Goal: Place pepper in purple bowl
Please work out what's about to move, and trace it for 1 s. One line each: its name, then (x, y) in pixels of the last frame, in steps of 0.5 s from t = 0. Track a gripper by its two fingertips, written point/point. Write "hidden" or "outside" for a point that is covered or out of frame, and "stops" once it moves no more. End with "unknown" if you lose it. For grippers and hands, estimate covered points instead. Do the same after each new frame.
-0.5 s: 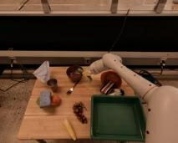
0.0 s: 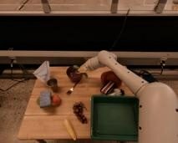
small green pepper: (75, 68) (70, 65) (69, 64)
robot's right gripper: (79, 71)/(79, 71) (70, 71)/(74, 65) (70, 73)/(76, 62)

